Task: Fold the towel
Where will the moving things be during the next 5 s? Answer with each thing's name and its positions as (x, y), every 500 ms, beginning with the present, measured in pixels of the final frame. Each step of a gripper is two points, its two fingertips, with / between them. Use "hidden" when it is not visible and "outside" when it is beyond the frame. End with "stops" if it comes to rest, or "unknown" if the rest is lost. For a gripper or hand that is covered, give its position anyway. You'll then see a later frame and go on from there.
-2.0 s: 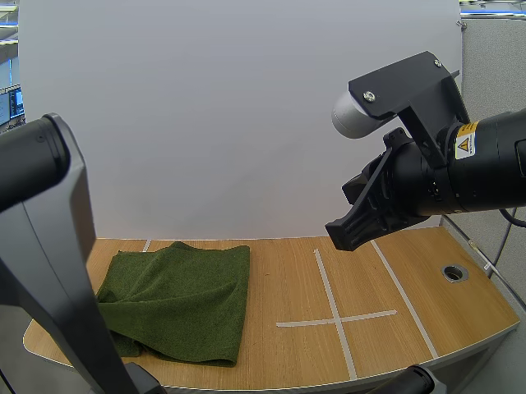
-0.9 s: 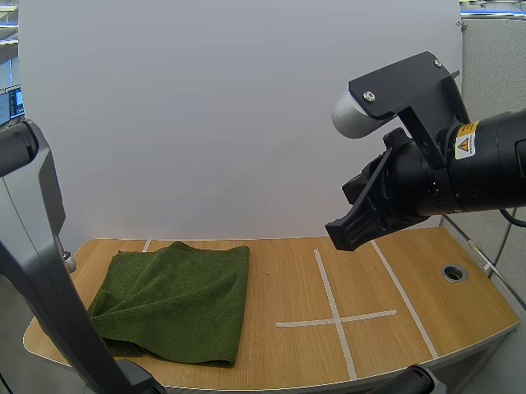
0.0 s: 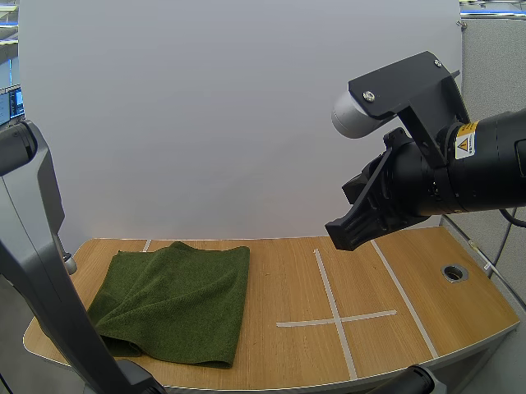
robot's left gripper: (55, 325)/(71, 332) (56, 297)/(78, 303) (83, 282)/(104, 288) (88, 266)/(88, 266) (92, 236)/(92, 236) (105, 244)/(120, 244) (103, 249)/(117, 249) (113, 251)/(127, 252) (110, 257)/(125, 258) (114, 258)/(127, 258) (114, 255)/(125, 255)
robot's right gripper: (346, 193)/(346, 193) (346, 193)/(346, 193) (341, 194)/(341, 194) (331, 196)/(331, 196) (330, 196)/(330, 196) (335, 194)/(335, 194) stops

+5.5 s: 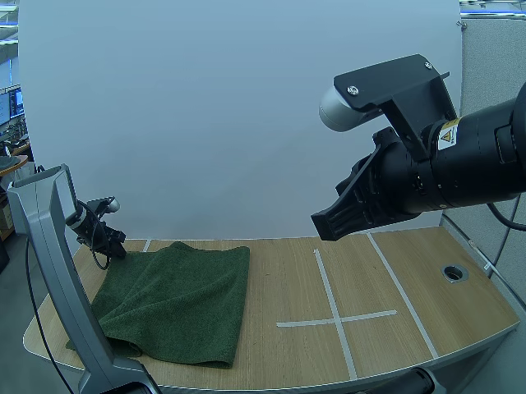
robot's left gripper: (115, 255)/(125, 255) (117, 257)/(117, 257) (118, 248)/(118, 248) (118, 245)/(120, 245) (109, 237)/(126, 237) (112, 243)/(128, 242) (113, 247)/(129, 246) (113, 247)/(129, 246) (97, 229)/(97, 229) (99, 220)/(99, 220) (115, 247)/(115, 247)
robot's right gripper: (339, 194)/(339, 194) (339, 194)/(339, 194) (339, 194)/(339, 194) (340, 194)/(340, 194) (340, 193)/(340, 193) (338, 222)/(338, 222) (310, 234)/(310, 234) (269, 252)/(269, 252) (270, 249)/(270, 249) (262, 258)/(262, 258) (213, 292)/(213, 292)

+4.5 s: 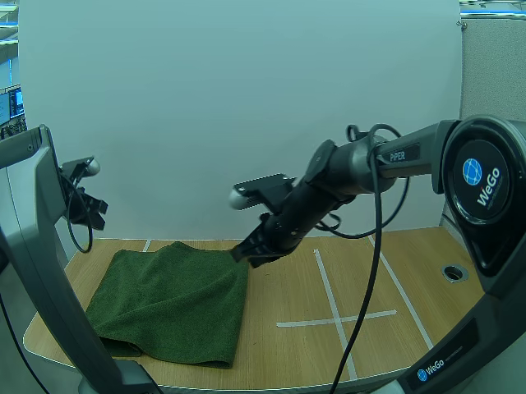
robot's left gripper: (99, 220)/(99, 220) (115, 247)/(115, 247) (129, 258)/(129, 258) (131, 266)/(131, 266) stops
robot's right gripper: (262, 258)/(262, 258) (213, 292)/(213, 292) (217, 317)/(217, 317) (205, 328)/(205, 328) (212, 335)/(212, 335) (219, 340)/(219, 340) (230, 345)/(230, 345) (225, 319)/(225, 319) (218, 258)/(218, 258) (221, 257)/(221, 257) (242, 265)/(242, 265)

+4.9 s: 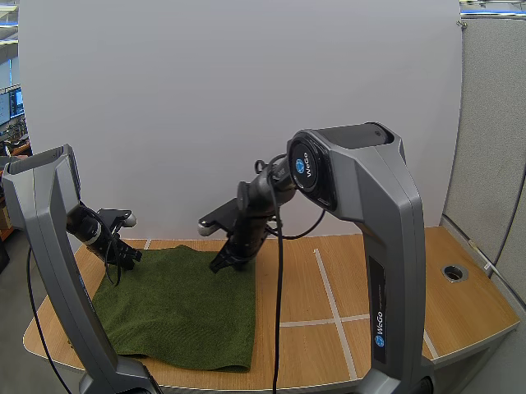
robot's left gripper: (131, 268)/(131, 268) (131, 268)/(131, 268) (131, 268)/(131, 268) (130, 268)/(130, 268) (130, 267)/(130, 267) (123, 245)/(123, 245) (115, 305)/(115, 305) (105, 324)/(105, 324) (96, 322)/(96, 322) (86, 317)/(86, 317) (94, 323)/(94, 323)
robot's right gripper: (235, 267)/(235, 267) (247, 263)/(247, 263) (241, 267)/(241, 267) (253, 266)/(253, 266) (254, 264)/(254, 264) (254, 239)/(254, 239) (236, 240)/(236, 240) (232, 266)/(232, 266) stops

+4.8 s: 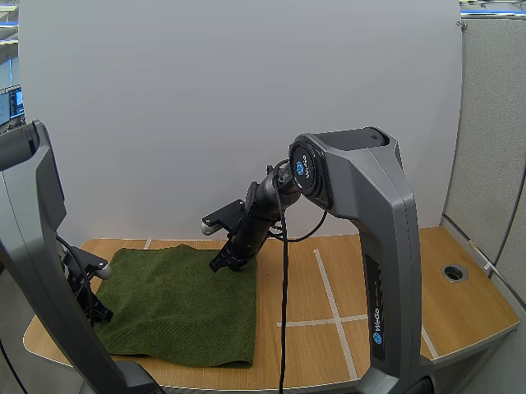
green towel: (169, 305) (168, 305) (168, 306) (168, 306) (168, 306) (168, 306) (168, 306) (168, 306) (191, 302) (220, 297) (253, 290)
robot's left gripper: (94, 322)/(94, 322) (89, 320)/(89, 320) (86, 319)/(86, 319) (84, 285)/(84, 285) (88, 274)/(88, 274) (88, 274)/(88, 274) (88, 274)/(88, 274) (88, 274)/(88, 274) (90, 274)/(90, 274) (105, 268)/(105, 268) (109, 238)/(109, 238)
robot's right gripper: (235, 269)/(235, 269) (235, 269)/(235, 269) (235, 269)/(235, 269) (238, 240)/(238, 240) (244, 244)/(269, 241) (240, 258)/(265, 256) (237, 260)/(261, 258) (234, 263)/(247, 262) (249, 262)/(250, 262) (290, 243)/(291, 243) (314, 245)/(315, 245)

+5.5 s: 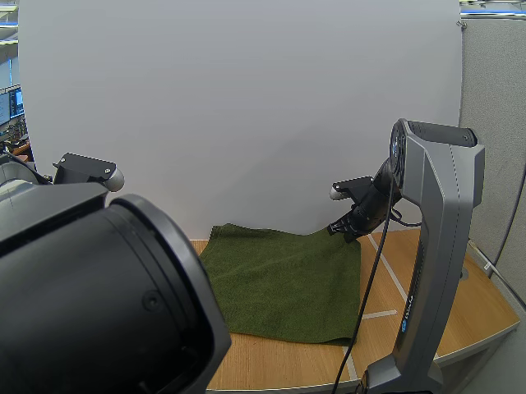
robot's left gripper: (113, 237)/(113, 237) (113, 238)/(113, 238) (109, 255)/(126, 260) (120, 287)/(134, 290) (136, 291)/(151, 294) (153, 280)/(171, 283) (154, 286)/(173, 288) (162, 296)/(180, 297) (169, 295)/(188, 296) (178, 303)/(186, 303) (178, 325)/(179, 325)
robot's right gripper: (349, 239)/(350, 239) (349, 239)/(350, 239) (334, 240)/(359, 235) (346, 202)/(374, 195) (335, 165)/(367, 154) (328, 188)/(361, 174) (325, 185)/(359, 171) stops

